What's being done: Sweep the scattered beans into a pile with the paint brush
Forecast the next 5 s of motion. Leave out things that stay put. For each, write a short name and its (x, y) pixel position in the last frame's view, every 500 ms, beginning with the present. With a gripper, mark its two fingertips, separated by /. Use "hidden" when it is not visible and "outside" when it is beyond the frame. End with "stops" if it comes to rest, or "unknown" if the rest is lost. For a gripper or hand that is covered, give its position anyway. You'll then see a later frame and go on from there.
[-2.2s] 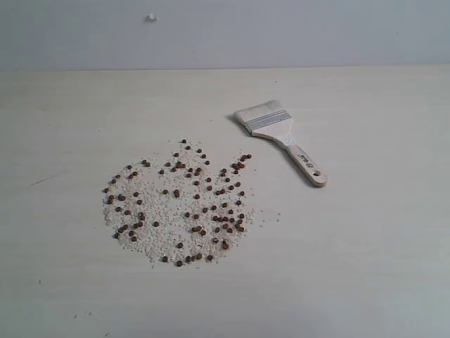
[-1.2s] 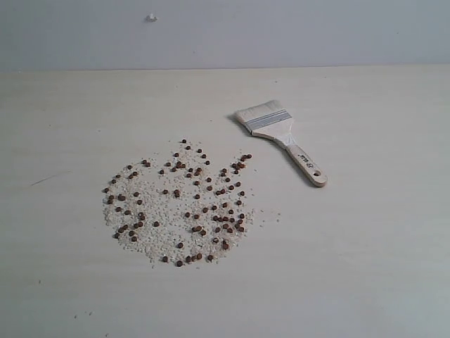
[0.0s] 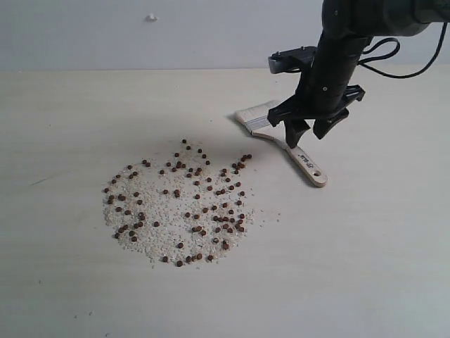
wooden paint brush: (278, 137) (278, 137) (277, 138) (276, 139) (276, 139) (275, 139) (275, 135) (281, 118) (284, 103) (284, 100) (284, 96)
robot's left gripper: outside outside outside outside outside outside outside outside outside (171, 49)/(191, 75) (252, 91)/(266, 120)
robot's right gripper: (291, 144)/(318, 135) (287, 160)/(313, 152) (287, 171)/(311, 160) (292, 173)/(315, 164) (282, 169)/(304, 162) (286, 167)/(302, 162) (289, 162)/(305, 156) (297, 122)/(313, 114) (295, 95)/(311, 87) (290, 89)/(306, 81) (288, 86)/(305, 78)

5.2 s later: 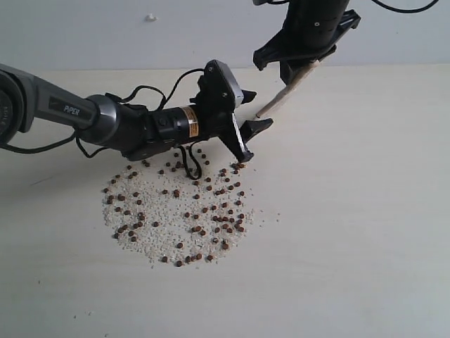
wooden paint brush: (284, 94) (279, 92) (279, 90) (255, 76) (224, 70) (220, 78) (229, 75) (231, 75) (232, 68) (232, 69) (258, 70)
robot's left gripper: (252, 94)/(267, 121) (259, 94)/(271, 111) (263, 109)/(268, 116) (252, 88)/(257, 94) (212, 102)/(213, 107) (214, 96)/(214, 102) (224, 99)/(224, 106) (224, 99)/(224, 105) (226, 91)/(227, 97) (226, 92)/(227, 98) (155, 45)/(156, 51)
robot's right gripper: (286, 79)/(303, 72) (278, 71)/(295, 64) (271, 61)/(292, 54) outside outside (237, 44)/(256, 24) (224, 35)/(242, 17) (228, 30)/(245, 11) (223, 36)/(239, 21) (223, 28)/(228, 23) (247, 4)/(251, 2)

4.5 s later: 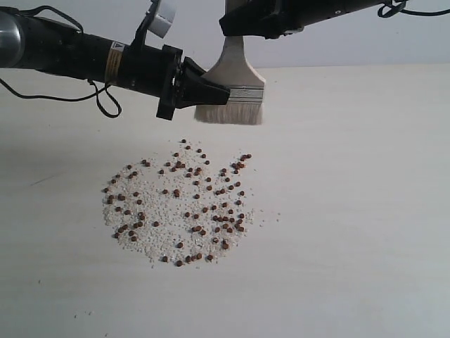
wooden paint brush: (232, 69) (258, 70) (284, 71) (309, 72) (307, 69) (309, 56) (288, 57) (282, 50) (288, 67) (262, 104) (226, 132)
robot's left gripper: (226, 92)/(227, 98) (155, 45)/(156, 51) (103, 22)/(103, 22) outside outside outside outside outside stops
robot's right gripper: (223, 28)/(228, 23) (247, 4)/(251, 2) (266, 6)/(272, 3) (294, 27)/(301, 25) (280, 23)/(287, 20) (294, 1)/outside (264, 8)/(271, 3) outside (287, 32)/(294, 28) (246, 89)/(252, 85) (211, 113)/(217, 109)

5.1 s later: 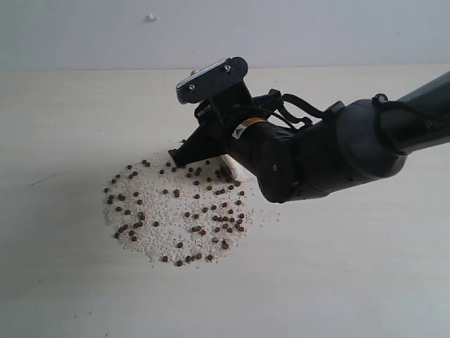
wooden paint brush: (219, 137) (198, 148) (193, 100) (172, 112) (162, 139) (155, 132) (148, 110) (144, 102) (141, 95) (140, 91) (140, 112)
brown beans and white grains: (177, 206) (175, 208) (175, 208) (175, 208) (175, 212) (175, 213) (175, 214) (175, 217) (176, 220) stops
robot's right gripper: (202, 117)/(208, 113) (184, 110)/(191, 107) (180, 82)/(183, 74) (159, 102)/(161, 95) (146, 142)/(147, 135) (137, 122)/(138, 114) (121, 127)/(121, 120) (107, 145)/(106, 138) (100, 137)/(100, 130) (114, 26)/(121, 23) (170, 68)/(180, 67)

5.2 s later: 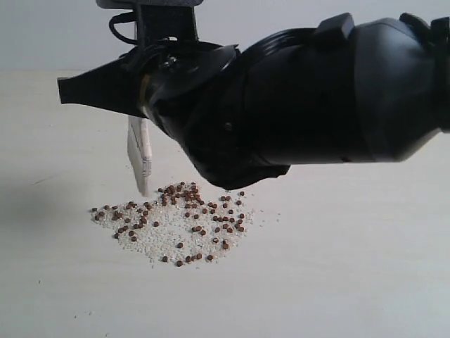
wooden paint brush: (139, 120) (79, 130) hidden hidden hidden hidden hidden hidden hidden hidden (135, 144)
brown beans and white grains: (176, 221) (176, 221) hidden hidden (180, 221) (182, 221) (184, 221) (186, 221) stops
robot's right gripper: (131, 74)/(141, 74) (73, 79)/(84, 79) (57, 140)/(68, 138) (45, 135)/(56, 134) (60, 137)/(71, 135) (59, 120)/(70, 120) (57, 140)/(67, 139) (132, 133)/(140, 132) (115, 118)/(124, 118) (113, 101)/(121, 101) (165, 103)/(173, 103)

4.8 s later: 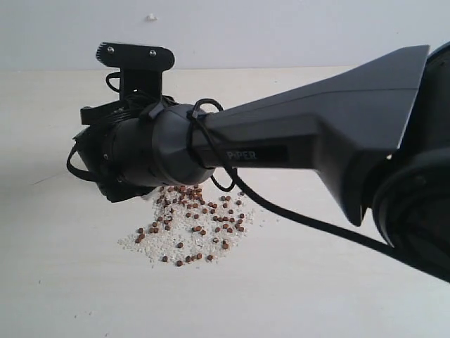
wooden paint brush: (143, 151) (123, 134) (86, 190) (120, 214) (136, 209) (148, 198) (159, 187) (186, 220) (194, 215) (241, 158) (298, 91)
brown beans and white grains: (189, 220) (189, 220) (189, 220) (191, 220) (193, 219) (195, 218) (197, 216) (198, 216) (198, 212) (198, 208) (198, 204)
robot's right gripper: (155, 106)/(163, 106) (110, 91)/(119, 90) (61, 148)/(70, 143) (86, 182)/(95, 177) (135, 146)/(143, 142) (85, 87)/(93, 80) (119, 146)/(121, 136) (172, 186)/(172, 181) (180, 192)/(181, 186) (166, 152)/(166, 146) (236, 29)/(243, 23)

